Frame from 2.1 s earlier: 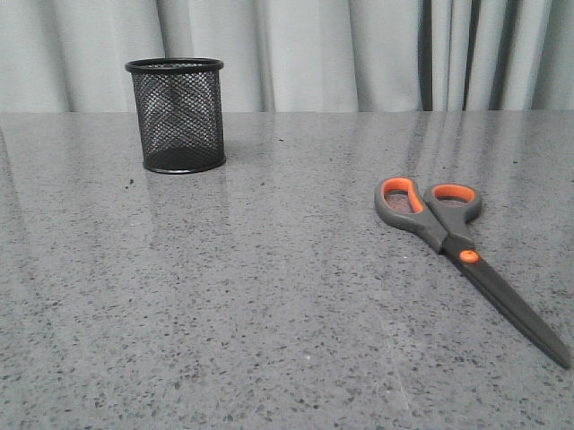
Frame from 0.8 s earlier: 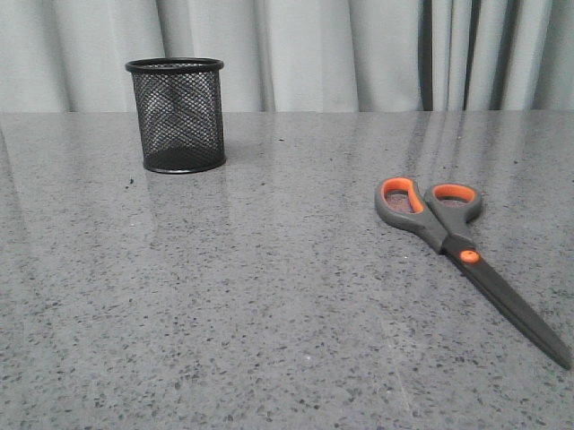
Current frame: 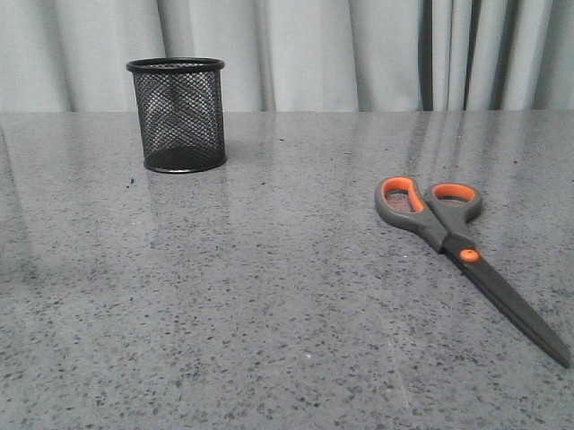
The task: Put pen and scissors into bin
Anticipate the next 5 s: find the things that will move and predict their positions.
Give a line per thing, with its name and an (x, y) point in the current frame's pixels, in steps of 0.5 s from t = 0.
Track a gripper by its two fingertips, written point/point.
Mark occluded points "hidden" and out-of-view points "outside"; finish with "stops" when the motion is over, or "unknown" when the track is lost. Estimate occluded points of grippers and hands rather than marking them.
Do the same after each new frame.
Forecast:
pink pen: hidden hidden hidden hidden hidden (169, 35) (155, 97) (176, 98) stops
grey and orange scissors: (461, 249) (461, 249) (461, 249) (461, 249) (461, 249) (461, 249) (461, 249) (461, 249) (461, 249) (453, 249) (399, 147)
robot's left gripper: outside (12, 175)/(52, 161) (7, 214)/(47, 202) (87, 178)/(97, 175) outside (244, 21)/(252, 18) outside outside stops
robot's right gripper: outside outside outside outside outside outside outside outside (426, 176)/(504, 174) (415, 259)/(478, 250) (417, 223)/(439, 216)

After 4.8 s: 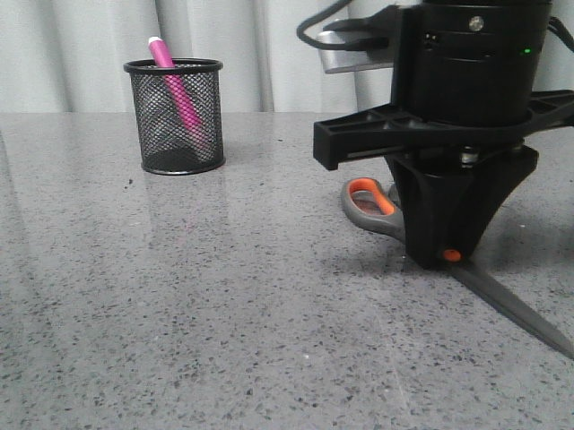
grey and orange scissors: (441, 248) (337, 0) (170, 0) (187, 51) (186, 65) stops
robot's right gripper: (427, 268)/(452, 261) outside outside (182, 43)/(198, 44) outside outside outside stops

